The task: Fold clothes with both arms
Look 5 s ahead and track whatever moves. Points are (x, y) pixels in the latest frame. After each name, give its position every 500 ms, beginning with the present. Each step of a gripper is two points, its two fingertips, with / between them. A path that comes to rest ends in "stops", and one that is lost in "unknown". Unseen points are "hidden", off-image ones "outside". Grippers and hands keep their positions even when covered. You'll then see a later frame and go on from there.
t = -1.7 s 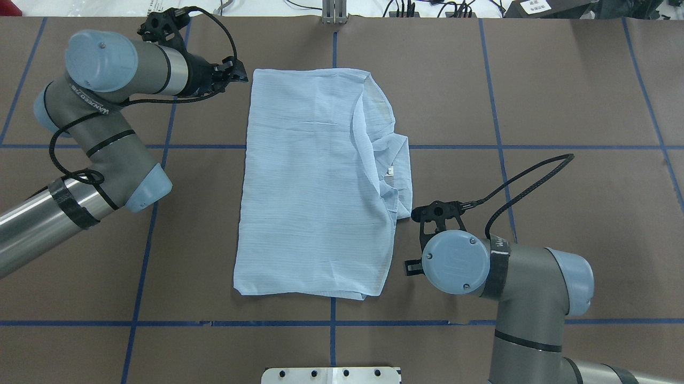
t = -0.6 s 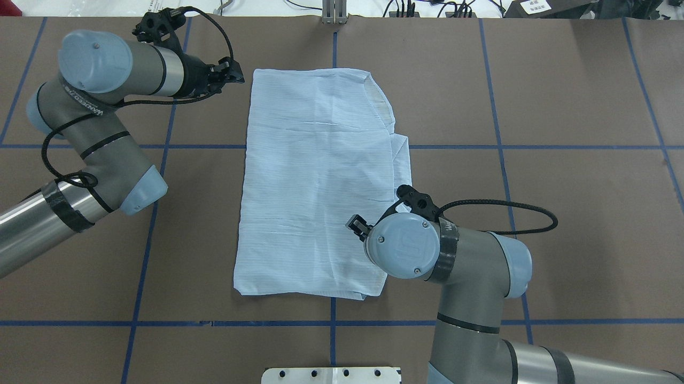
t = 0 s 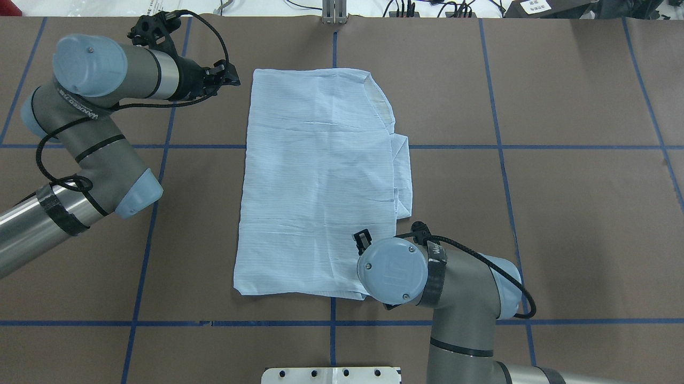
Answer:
robot's right gripper: (364, 249)/(382, 287) (362, 262)/(377, 302) (359, 269)/(373, 308) (359, 275)/(372, 310) (364, 286)/(367, 295) (363, 284)/(363, 284) (359, 285)/(359, 285) (357, 276)/(362, 292) (353, 270)/(363, 298) (351, 272)/(360, 298) (354, 285)/(355, 286)

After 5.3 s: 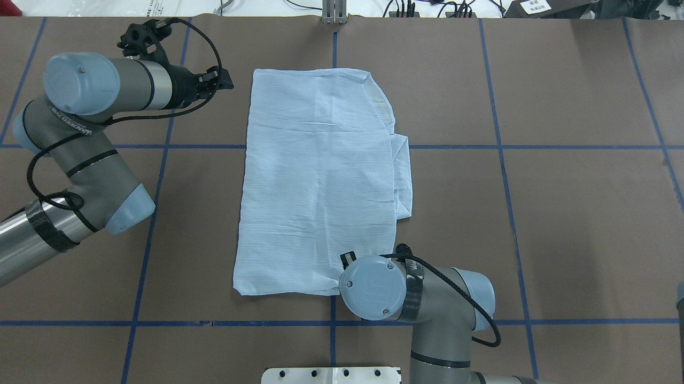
light blue shirt: (320, 182) (320, 182) (320, 182) (320, 182) (320, 182) (320, 183) (323, 195) (319, 191) (316, 180) (318, 172) (317, 164)
robot's left gripper: (210, 93)/(232, 84) (227, 133)/(247, 122) (238, 234)/(257, 221) (237, 284)/(256, 270) (237, 291)/(254, 278) (246, 287)/(248, 286) (247, 287)/(247, 286) (237, 260)/(238, 260) (244, 171)/(244, 171) (246, 120)/(246, 120) (249, 93)/(250, 93)
robot's right gripper: (354, 285)/(355, 286) (356, 284)/(356, 285) (358, 284)/(358, 285) (357, 285)/(357, 285) (357, 284)/(357, 285) (357, 284)/(357, 285) (365, 292)/(365, 292) (382, 259)/(383, 260) (365, 169)/(365, 170) (351, 119)/(351, 120) (355, 111)/(356, 111)

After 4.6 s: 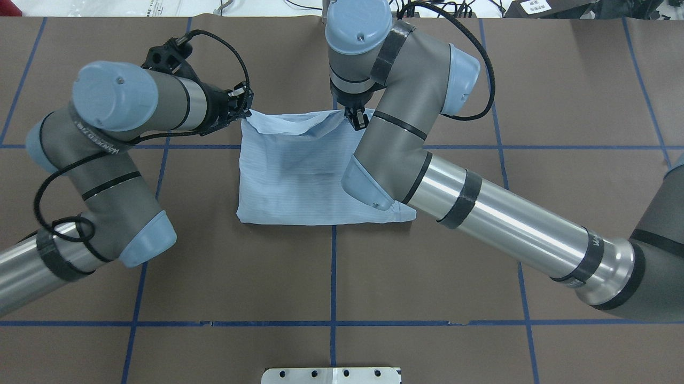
light blue shirt: (318, 170) (316, 162) stops
robot's left gripper: (248, 111)/(248, 111) (248, 93)/(248, 92) (241, 86)/(244, 84) (207, 66)/(230, 55) (129, 60)/(154, 59) (3, 38)/(30, 49) outside outside outside outside outside
robot's right gripper: (351, 114)/(351, 115) (354, 110)/(355, 111) (349, 79)/(360, 100) (383, 57)/(405, 86) (491, 62)/(524, 83) (630, 77)/(673, 82) outside outside outside outside outside

